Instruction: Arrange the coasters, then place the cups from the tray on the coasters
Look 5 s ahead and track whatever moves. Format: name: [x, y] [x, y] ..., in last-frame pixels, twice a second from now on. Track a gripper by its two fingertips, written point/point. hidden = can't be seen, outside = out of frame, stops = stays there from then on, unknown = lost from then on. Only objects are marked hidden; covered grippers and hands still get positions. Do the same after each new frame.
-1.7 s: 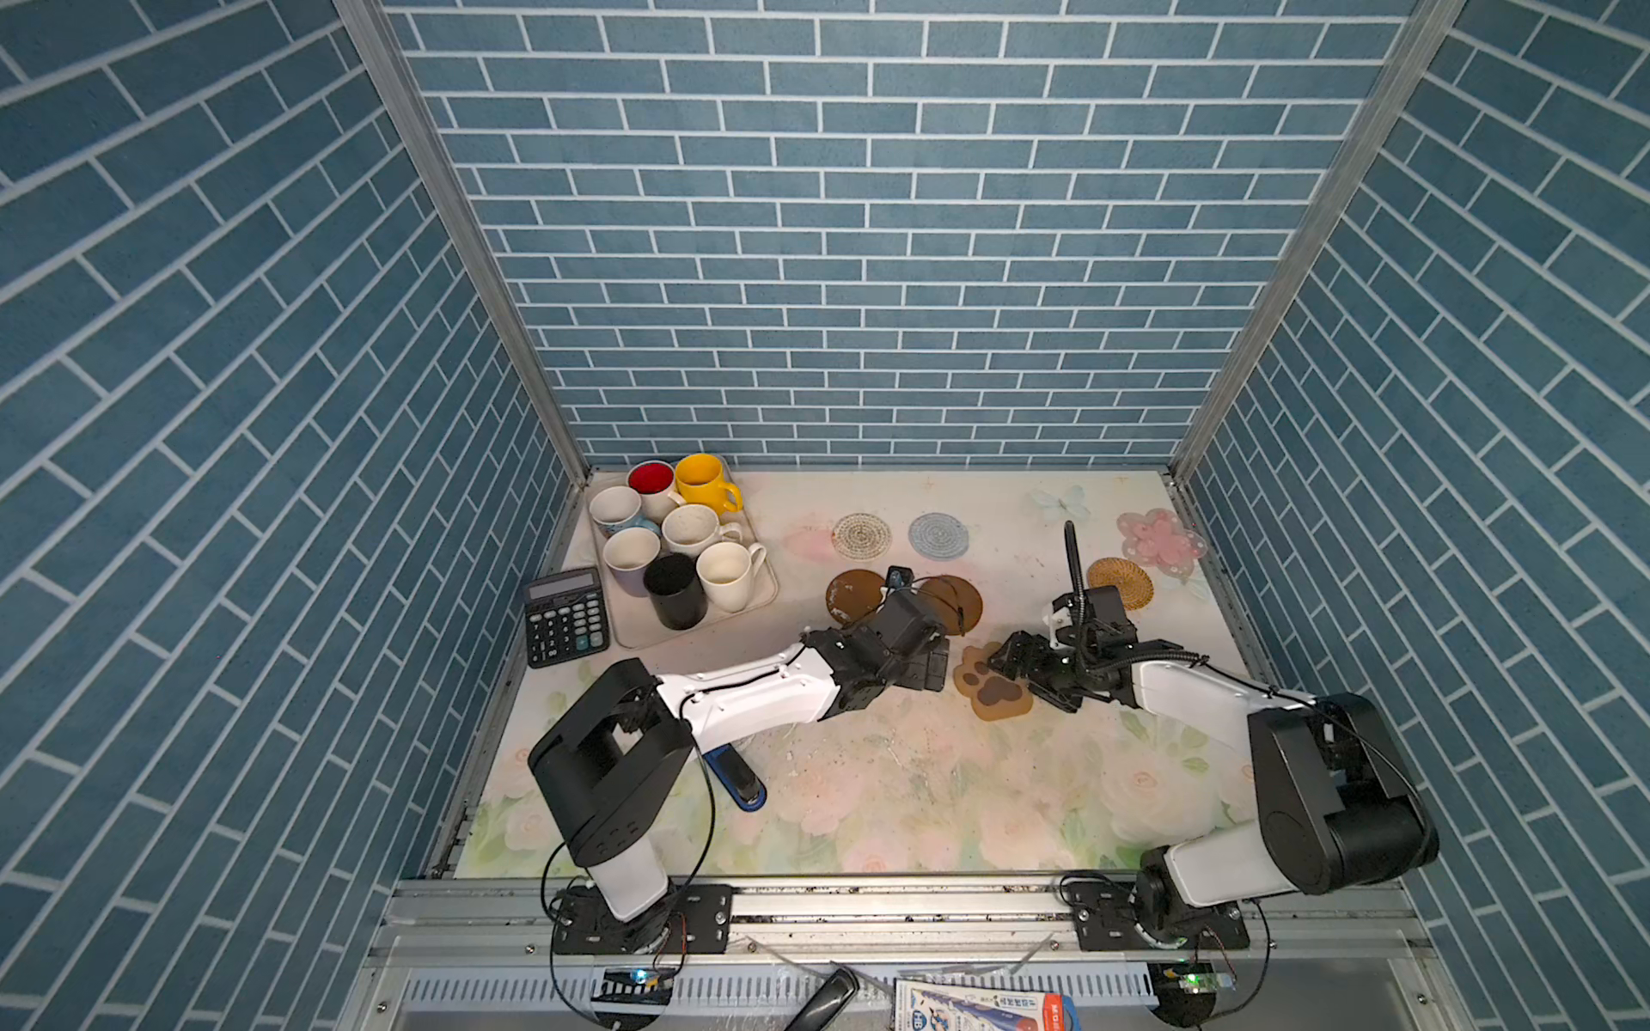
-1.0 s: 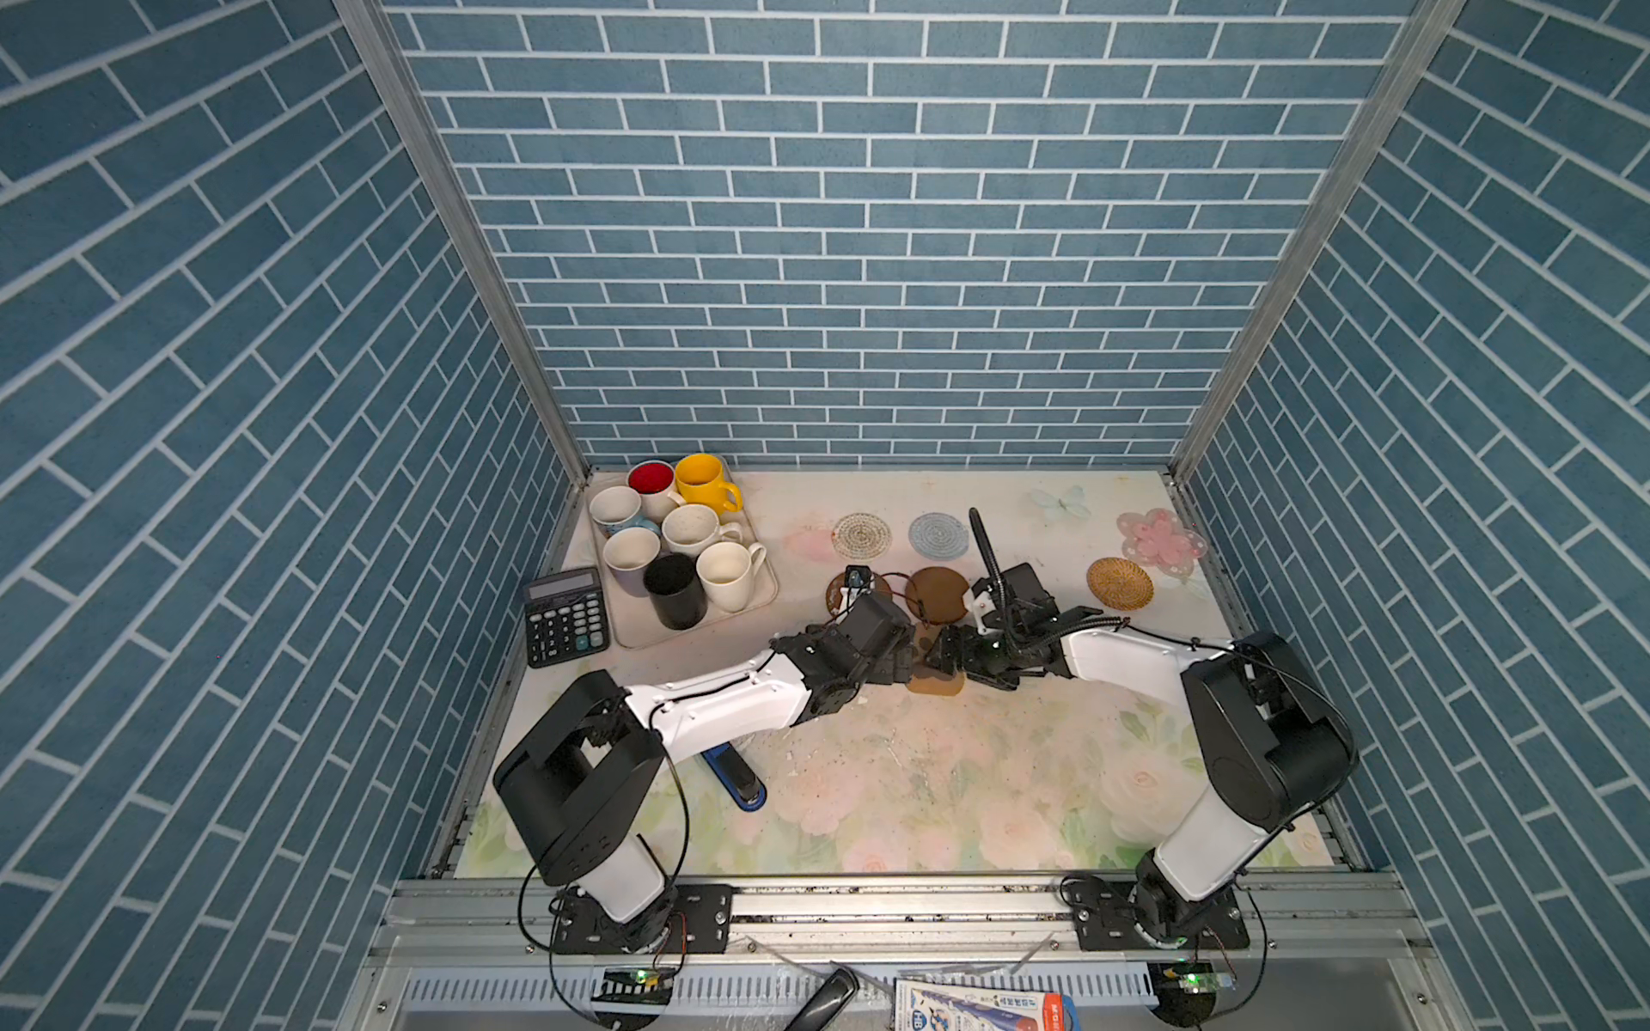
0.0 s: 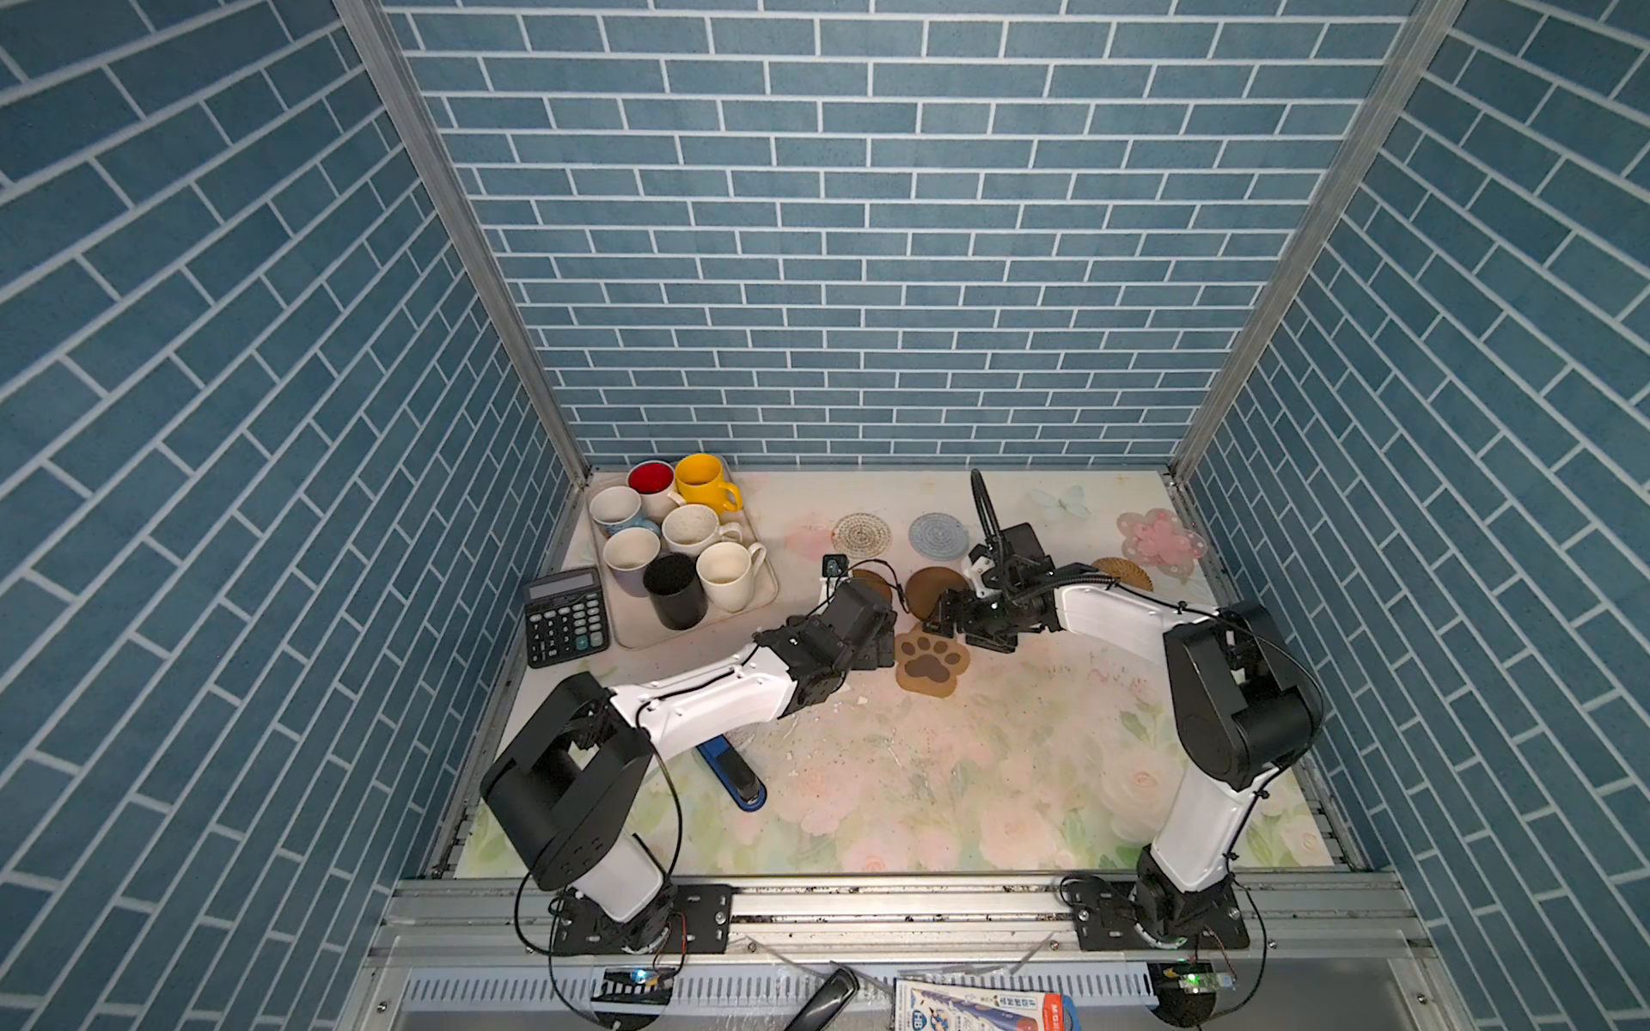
paw-shaped cork coaster: [931, 662] [931, 662] [931, 662] [931, 662] [916, 675] [901, 688] [889, 700] [881, 708] [875, 705] [863, 695] [852, 682]
robot's left gripper: [818, 627]/[882, 627] [816, 629]/[880, 629] [813, 634]/[877, 633] [815, 633]/[878, 633] [816, 634]/[879, 634] [801, 648]/[865, 646] [786, 668]/[851, 665] [789, 684]/[853, 682] [793, 687]/[853, 685] [786, 685]/[847, 681] [766, 691]/[828, 686]
robot's right gripper: [924, 628]/[965, 640] [916, 633]/[955, 645] [912, 635]/[950, 646] [926, 620]/[964, 632] [918, 627]/[955, 639] [894, 644]/[931, 652] [869, 671]/[906, 677] [905, 691]/[936, 698] [896, 730]/[922, 737] [863, 724]/[887, 731] [846, 703]/[871, 710]

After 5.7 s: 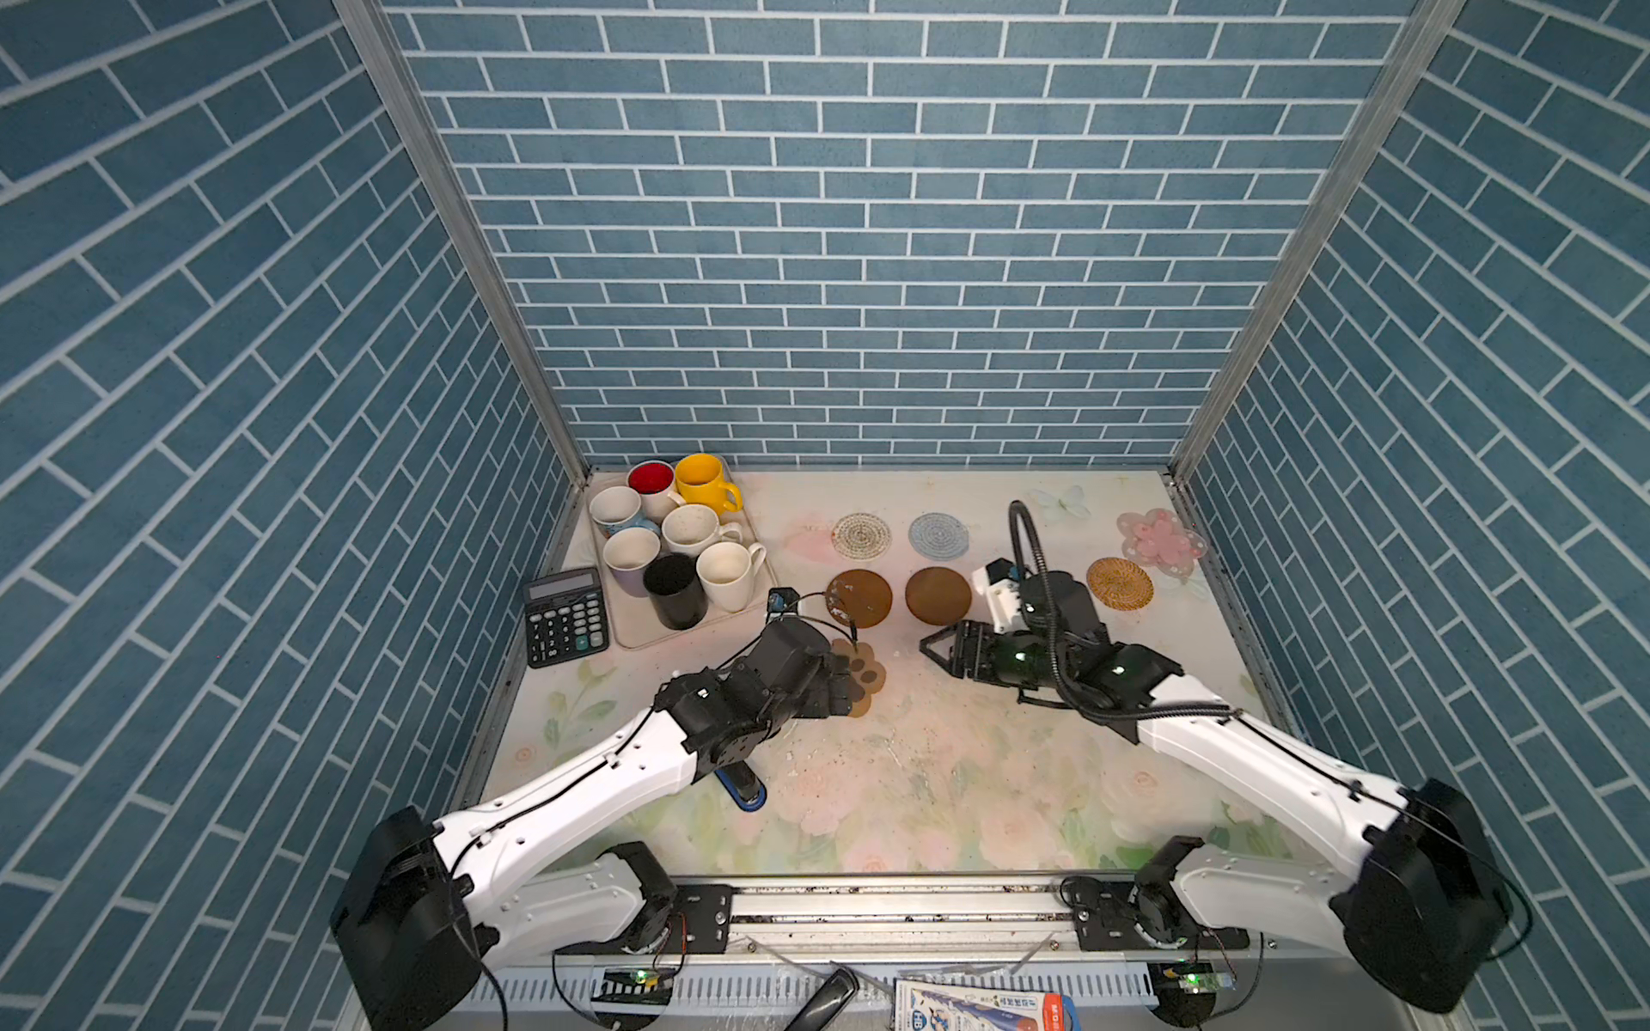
round woven rattan coaster: [1119, 583] [1119, 583] [1119, 583] [1119, 583] [1117, 585] [1097, 598] [1059, 630] [1013, 658] [949, 668] stops
robot's left gripper: [781, 671]/[848, 671] [814, 637]/[882, 642] [866, 560]/[930, 564] [867, 523]/[925, 522] [870, 527]/[926, 525] [852, 555]/[909, 554] [830, 594]/[890, 594] [809, 630]/[872, 630] [781, 645]/[846, 643] stops
robot's right gripper: [923, 644]/[951, 652] [1041, 622]/[1072, 641] [1108, 567]/[1125, 583] [1138, 540]/[1139, 541] [1125, 567]/[1126, 568] [1099, 582]/[1100, 583] [1060, 611]/[1061, 612] [1011, 651]/[1013, 652] [930, 653]/[931, 654] [915, 662]/[916, 662] [936, 661]/[937, 661]

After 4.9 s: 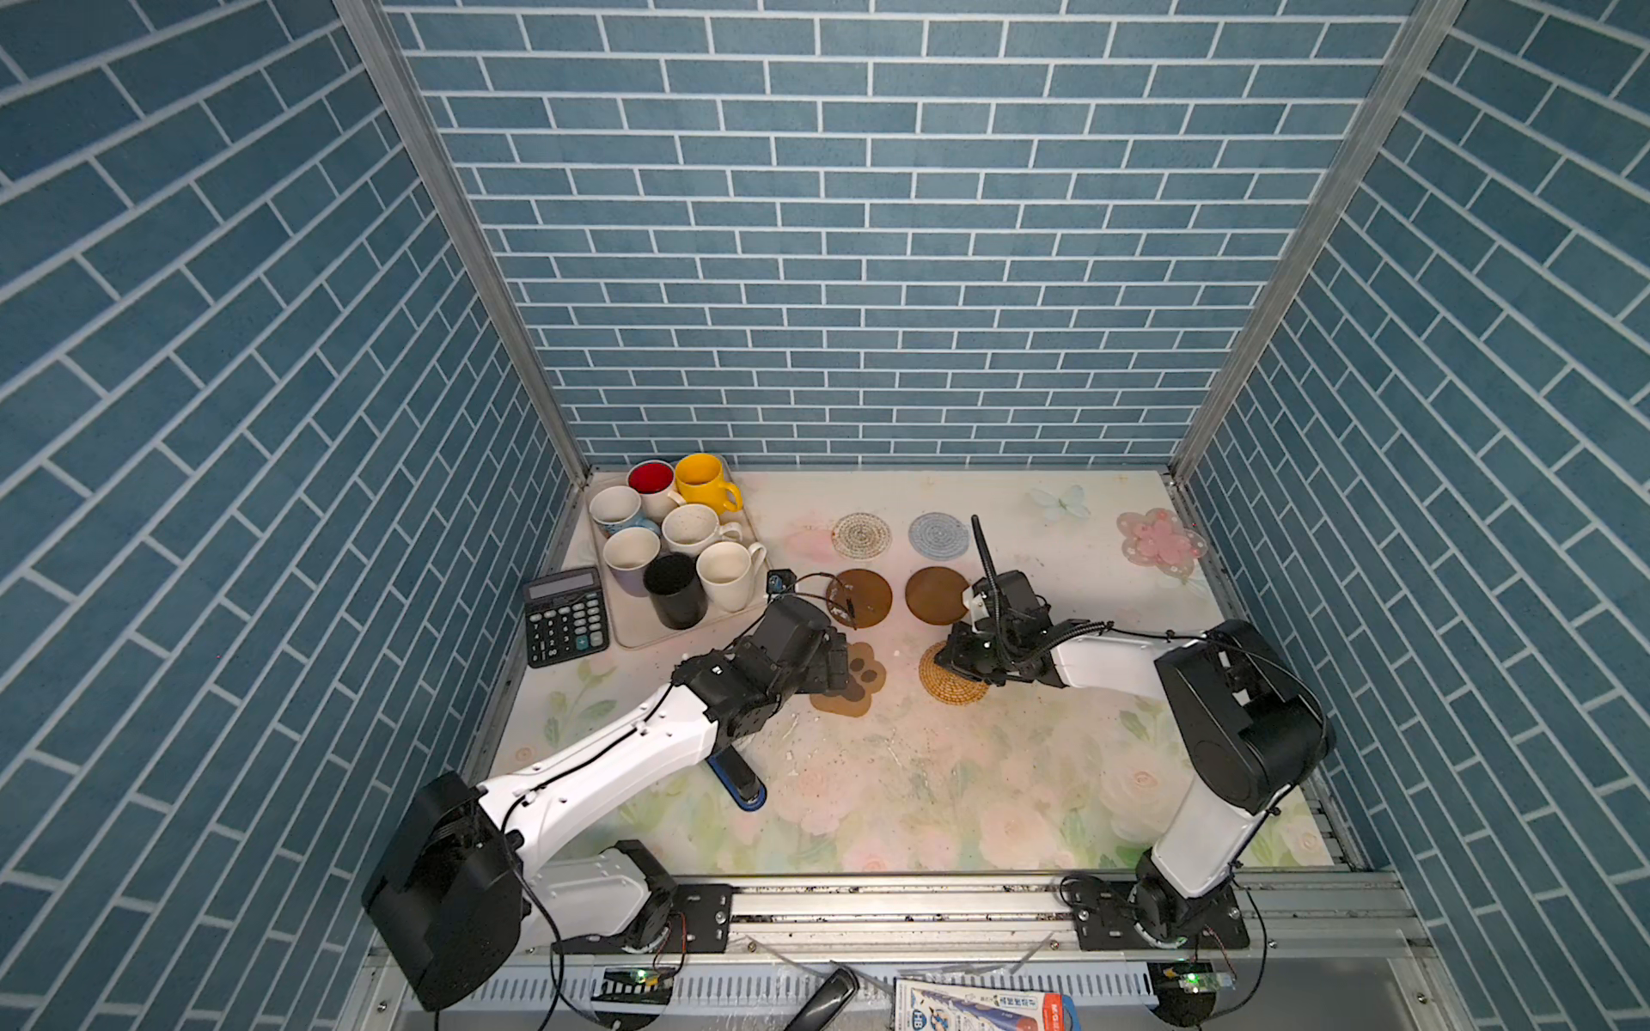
pink flower-shaped coaster: [1160, 541] [1160, 541] [1160, 541] [1160, 541] [1160, 541] [1160, 541] [1160, 541] [1160, 541] [1152, 547] [1133, 560] [1127, 562]
robot's left gripper: [775, 650]/[841, 648] [788, 624]/[855, 624] [823, 583]/[888, 588] [846, 575]/[906, 577] [852, 569]/[909, 569] [859, 570]/[914, 568] [856, 580]/[910, 577] [854, 581]/[909, 577] [849, 586]/[904, 581] [838, 593]/[894, 587] [829, 599]/[887, 594]
robot's right gripper: [936, 661]/[937, 661] [946, 647]/[947, 647] [1043, 558]/[1044, 559] [1117, 516]/[1139, 531] [1115, 519]/[1156, 537] [1119, 537]/[1153, 548] [1132, 541]/[1138, 543] [1132, 541]/[1133, 542] [1124, 557]/[1125, 558] [1093, 584]/[1095, 584] [1076, 590]/[1099, 599]

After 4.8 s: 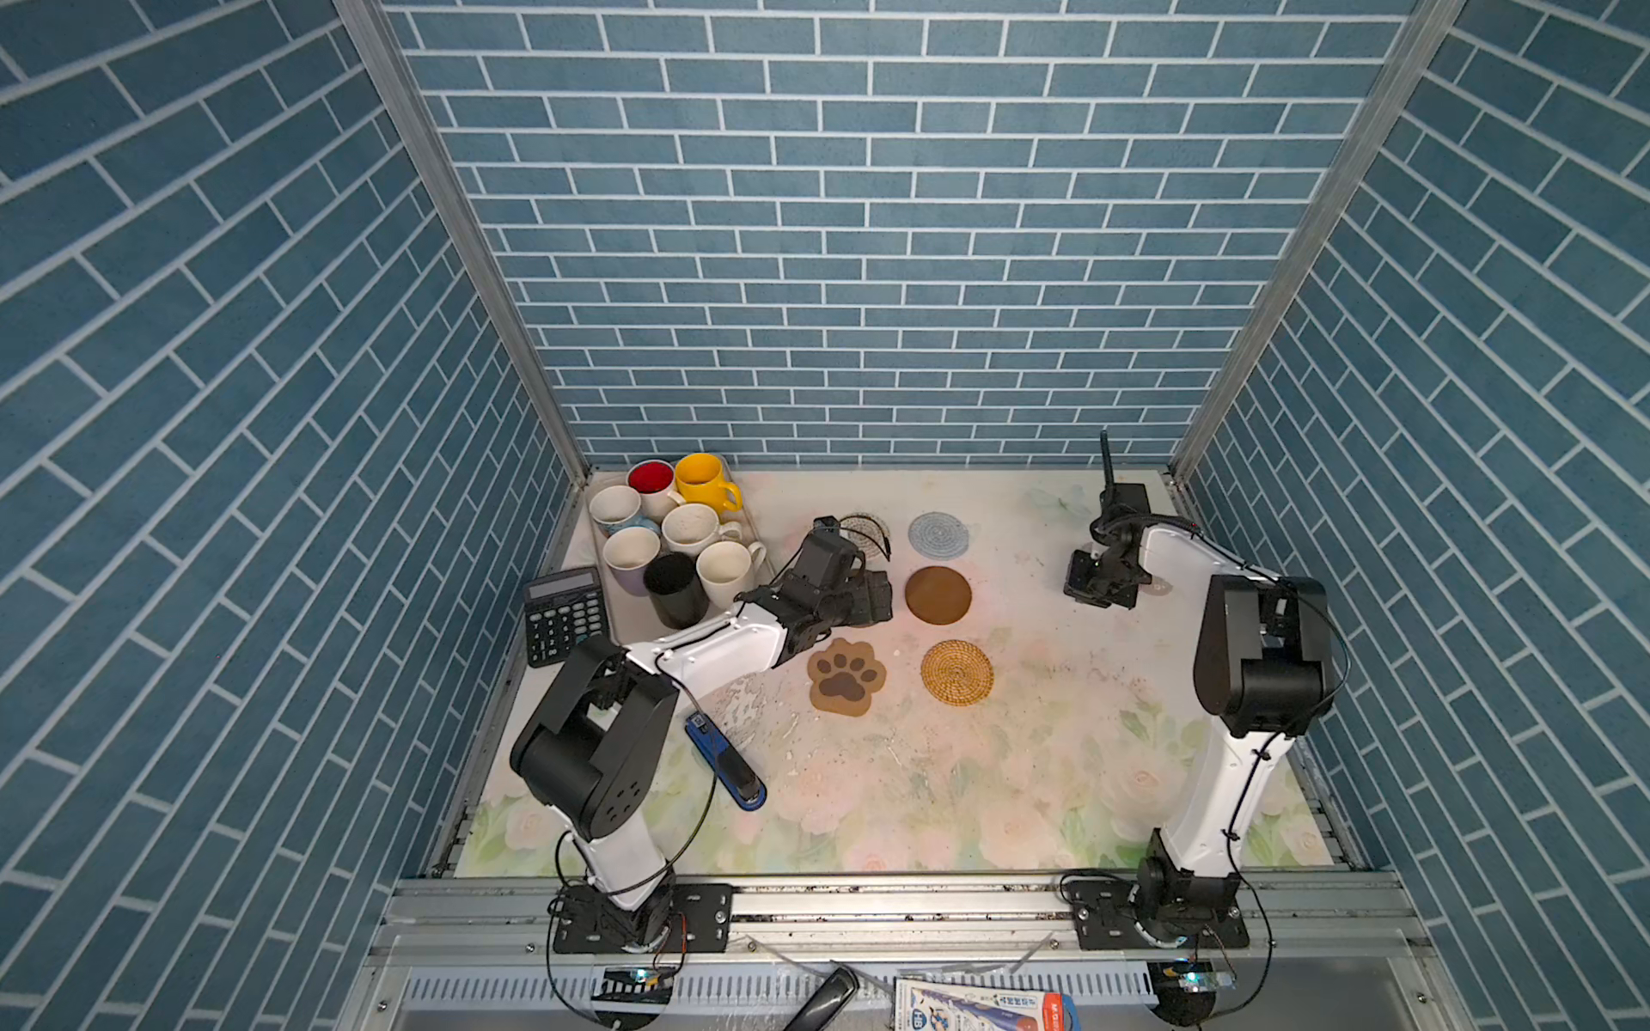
pink flower-shaped coaster: [1127, 562] [1127, 562] [1127, 562] [1127, 562] [1127, 562] [1123, 560] [1120, 559] [1115, 561] [1105, 563] [1055, 590] [1052, 626]
robot's right gripper: [1079, 599]/[1081, 599] [1100, 552]/[1140, 570] [1145, 545]/[1186, 571] [1146, 562]/[1180, 585] [1140, 566]/[1175, 590] [1136, 572]/[1164, 590] [1142, 579]/[1162, 589] [1153, 582]/[1157, 584] [1153, 582]/[1154, 583] [1104, 603]/[1105, 603] [1101, 649]/[1103, 650]

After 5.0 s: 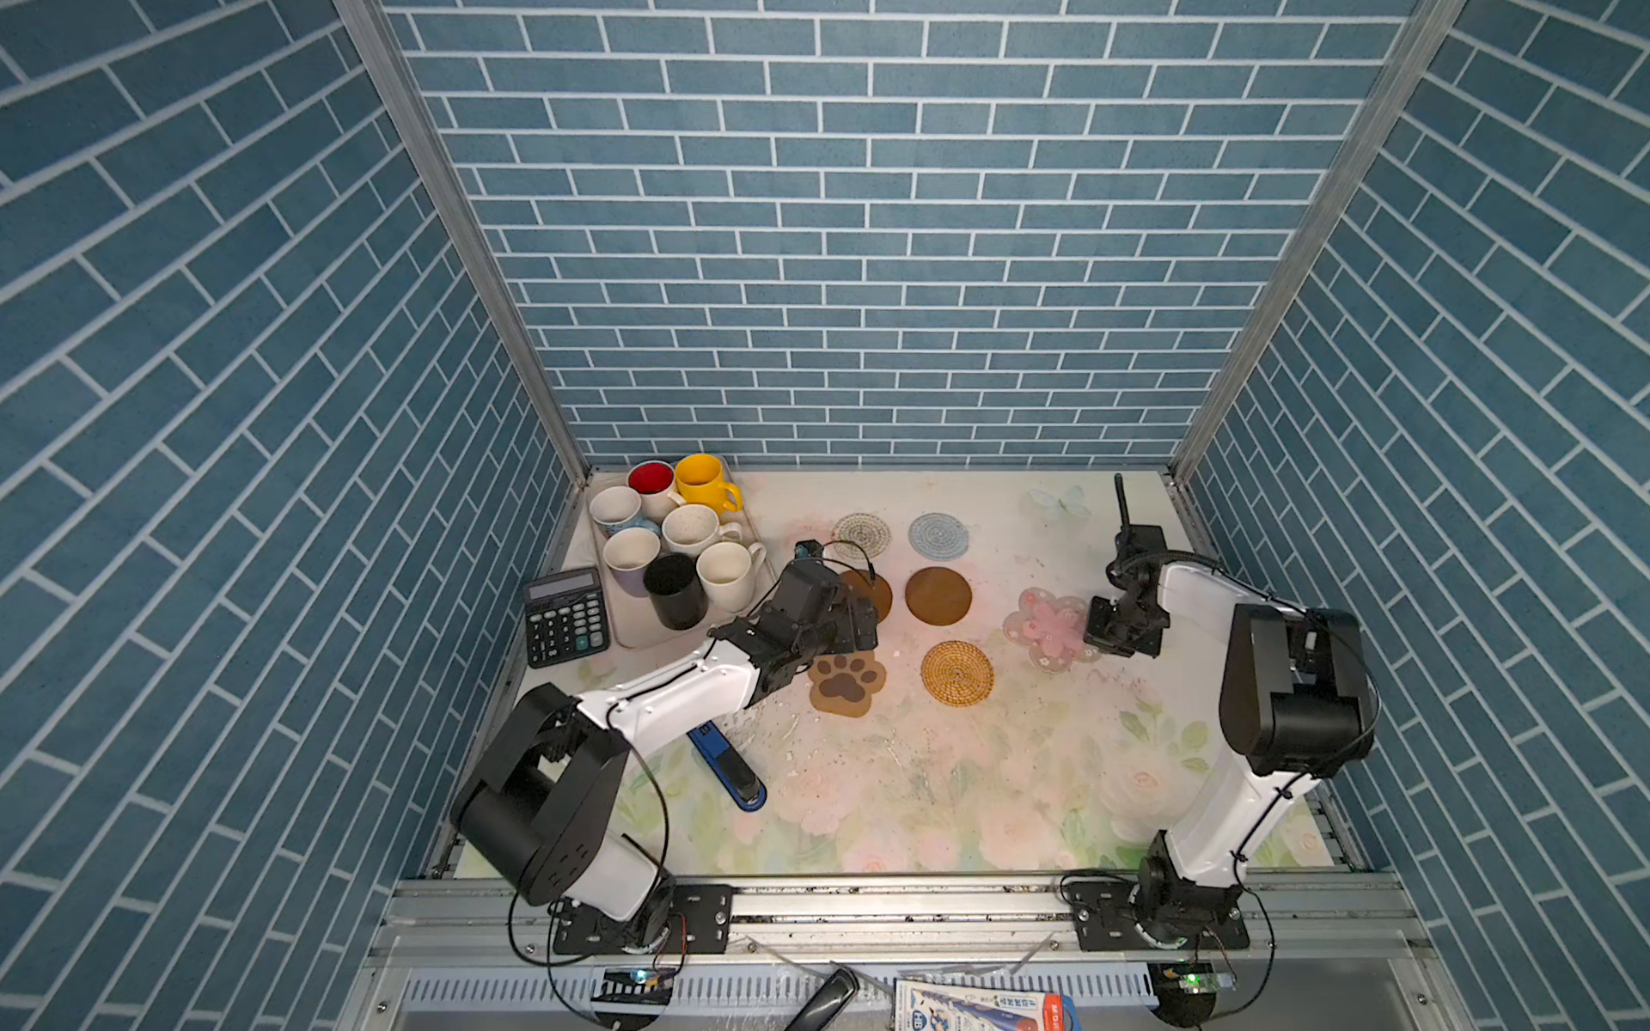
pink flower-shaped coaster: [1052, 626] [1055, 640] [1057, 642] [1057, 642] [1057, 642] [1057, 642] [1057, 642] [1060, 650] [1054, 690] [1037, 728] [1029, 747]
robot's left gripper: [817, 618]/[876, 613] [820, 639]/[884, 641] [812, 651]/[877, 654] [815, 654]/[879, 660] [818, 651]/[882, 658] [814, 657]/[878, 664] [811, 659]/[875, 666] [811, 660]/[876, 667] [823, 673]/[887, 684] [835, 684]/[894, 697] [882, 705]/[935, 724]
robot's right gripper: [1101, 649]/[1103, 650] [1093, 687]/[1095, 688] [1074, 624]/[1121, 635] [1061, 580]/[1106, 593] [1048, 584]/[1090, 594] [1042, 590]/[1085, 600] [1040, 600]/[1083, 609] [1041, 612]/[1080, 620] [1037, 649]/[1074, 655] [1004, 687]/[1038, 690] [978, 705]/[1015, 709]

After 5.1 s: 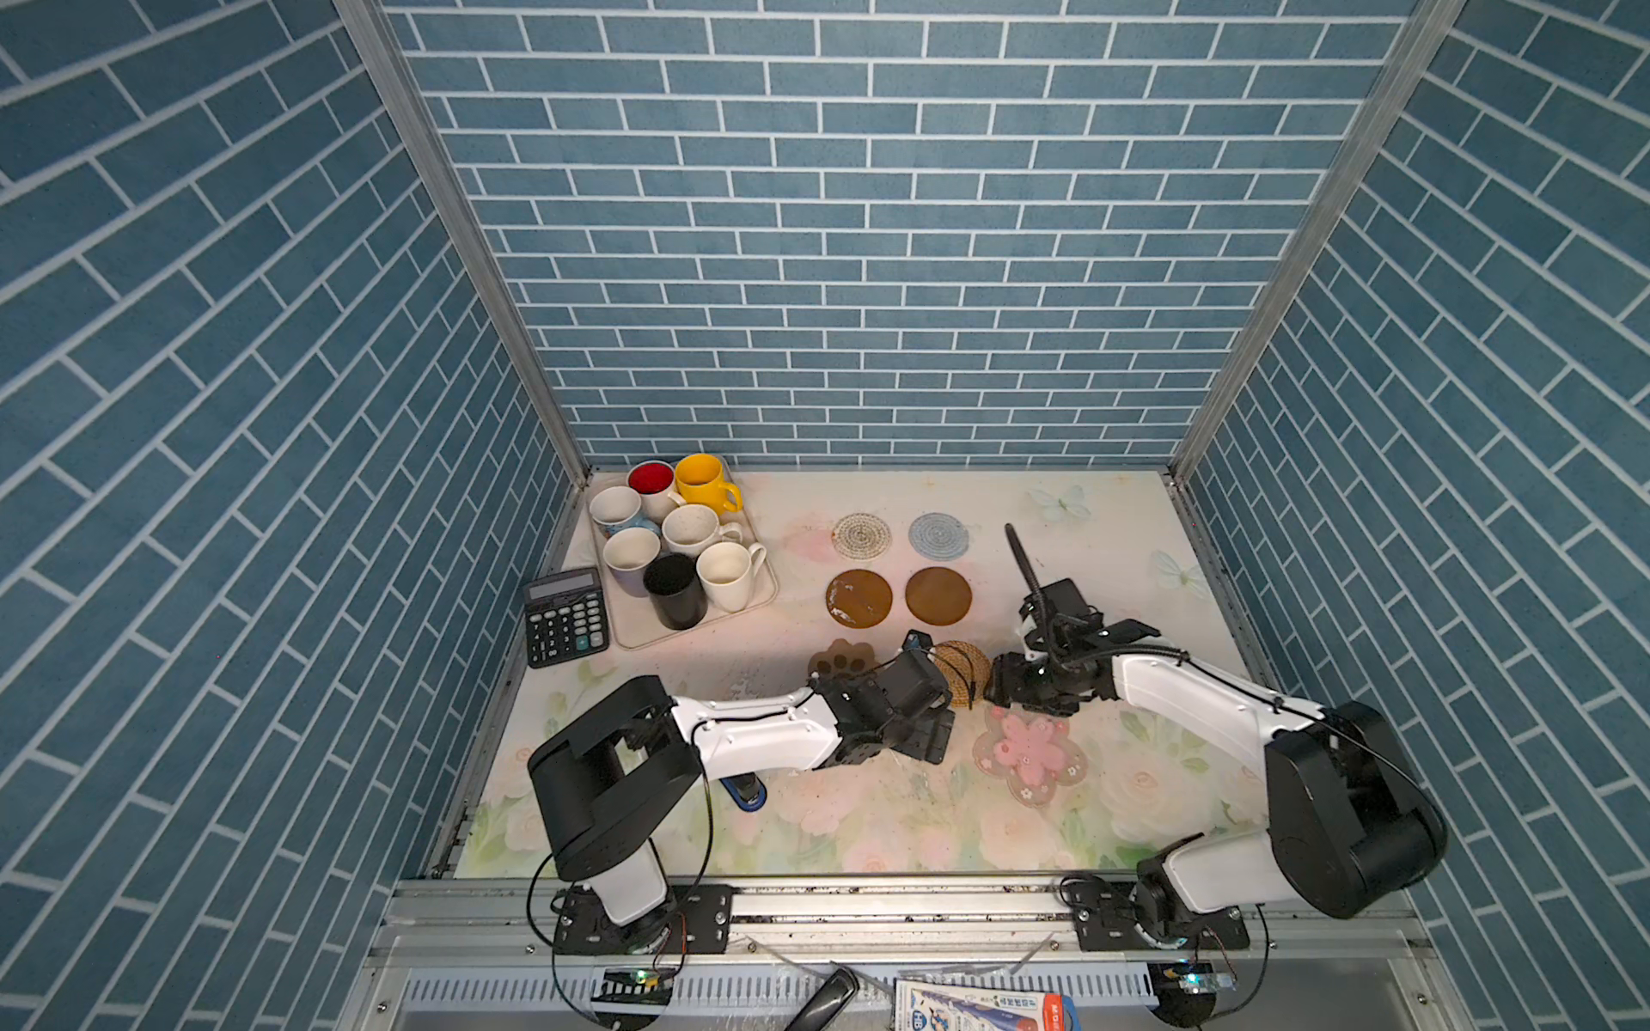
pink flower-shaped coaster: [1029, 750] [1029, 750] [1019, 755] [997, 766] [977, 776] stops
robot's left gripper: [891, 707]/[946, 728] [886, 695]/[948, 719] [868, 674]/[932, 697] [810, 654]/[876, 666] [767, 650]/[816, 652] [785, 584]/[825, 587] [780, 565]/[810, 568] [767, 570]/[789, 573] [763, 577]/[783, 580] [771, 583]/[777, 583] [775, 585]/[778, 585]
robot's right gripper: [987, 694]/[1025, 702] [1040, 712]/[1081, 733] [1013, 721]/[1052, 736] [970, 728]/[1007, 740] [952, 698]/[988, 709] [958, 619]/[990, 632] [955, 615]/[983, 626] [951, 604]/[976, 614] stops

